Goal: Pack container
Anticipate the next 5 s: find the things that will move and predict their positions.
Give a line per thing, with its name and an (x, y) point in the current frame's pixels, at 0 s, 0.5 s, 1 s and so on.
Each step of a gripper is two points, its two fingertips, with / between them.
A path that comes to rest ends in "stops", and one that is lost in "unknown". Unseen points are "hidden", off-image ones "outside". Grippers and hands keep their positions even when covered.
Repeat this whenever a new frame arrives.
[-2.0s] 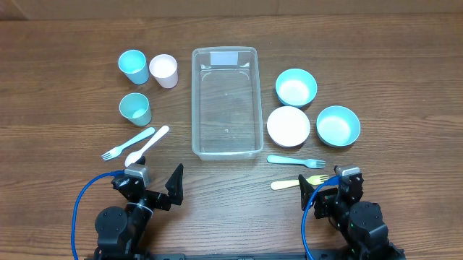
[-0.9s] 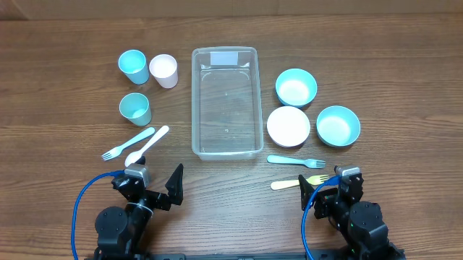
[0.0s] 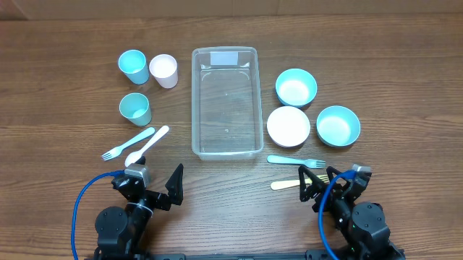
teal bowl: (338, 126) (338, 126) (338, 126) (352, 80) (307, 57) (224, 67) (222, 78) (224, 90) stops
light blue bowl: (296, 88) (296, 88) (296, 88) (296, 88) (296, 88) (296, 88) (296, 88) (296, 88) (296, 87) (295, 83) (305, 33)
robot's right gripper: (301, 169)/(327, 169) (315, 129)/(351, 139) (338, 126)/(361, 137) (349, 134)/(349, 134) (299, 37)/(300, 37) (239, 69)/(239, 69) (231, 69)/(240, 70) (273, 31)/(299, 36) (319, 66)/(346, 76) (307, 92)/(313, 93) (324, 43)/(324, 43)

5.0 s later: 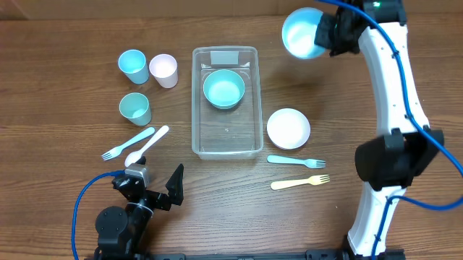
light blue bowl: (305, 33) (223, 67) (224, 87) stops
white bowl: (289, 129) (289, 129) (289, 129) (289, 129) (290, 120) (293, 100) (259, 75) (232, 71) (228, 83) stops
robot's right gripper: (324, 43)/(324, 43) (244, 70)/(244, 70) (233, 80)/(247, 80) (284, 70)/(301, 72) (300, 127)/(319, 132) (304, 136)/(304, 136) (281, 62)/(281, 62) (244, 73)/(244, 73) (233, 86)/(255, 84) (274, 72)/(312, 82) (284, 94)/(315, 116)

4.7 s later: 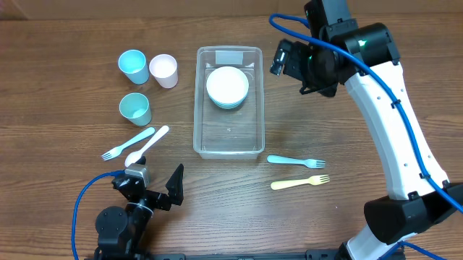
light blue fork: (297, 162) (297, 162) (297, 162) (297, 162) (297, 162) (297, 162) (297, 161) (297, 158) (304, 148) (308, 127) (309, 118)
robot's right gripper: (274, 67)/(311, 83) (289, 119)/(313, 144) (288, 142)/(305, 167) (284, 147)/(297, 171) (286, 145)/(297, 169) (296, 146)/(305, 169) (295, 147)/(303, 168) (299, 153)/(302, 161) (310, 151)/(311, 153) (314, 118)/(314, 119) (316, 114)/(317, 115)

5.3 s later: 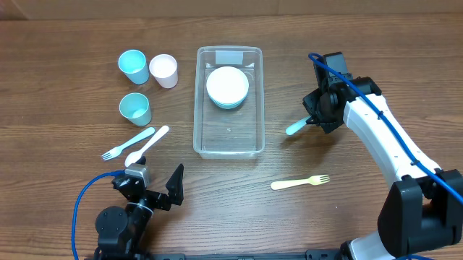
light blue fork: (309, 118) (309, 118) (303, 97) (294, 79) (265, 93) (252, 112) (251, 116) stops
robot's right gripper: (316, 114)/(317, 115) (316, 113)/(317, 114) (316, 107)/(317, 109) (277, 75)/(279, 75) (248, 93)/(249, 93) (243, 95)/(263, 94) (320, 92)/(337, 111) (303, 167)/(314, 186) (295, 170)/(305, 191) (298, 169)/(309, 191) (299, 171)/(302, 177)

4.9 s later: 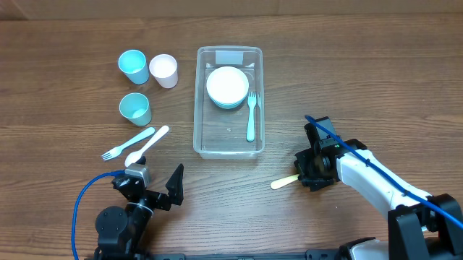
yellow fork: (299, 177) (310, 137) (315, 83) (280, 85) (256, 104) (244, 126) (242, 131) stops
robot's left gripper: (147, 159)/(181, 165) (147, 159)/(181, 165) (147, 159)/(181, 165) (147, 159)/(181, 165) (147, 159)/(181, 165) (147, 159)/(181, 165) (147, 159)/(181, 165) (147, 159)/(181, 165) (147, 159)/(181, 165) (136, 156)/(173, 161) (102, 105)/(144, 97)
robot's right gripper: (299, 171)/(302, 178) (309, 162)/(310, 164) (300, 63)/(302, 63) (276, 80)/(278, 80) (251, 99)/(253, 99) (243, 108)/(258, 109) (288, 95)/(305, 97) (298, 137)/(338, 136) stops

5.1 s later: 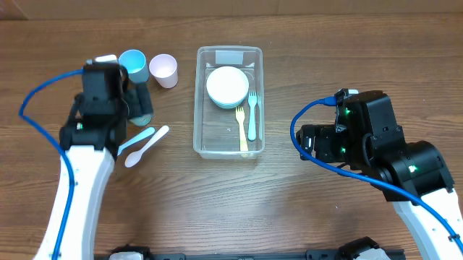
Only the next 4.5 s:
light blue cup: (134, 66) (134, 66) (130, 59) (132, 39) (207, 80) (221, 125) (216, 121) stops
robot's left gripper: (100, 101)/(141, 92) (84, 61)/(119, 54) (114, 72)/(135, 67) (114, 35)/(115, 35) (216, 91)/(216, 91) (213, 123)/(213, 123) (202, 118)/(210, 119) (208, 109)/(216, 110) (131, 68)/(142, 66) (146, 64)/(160, 61)

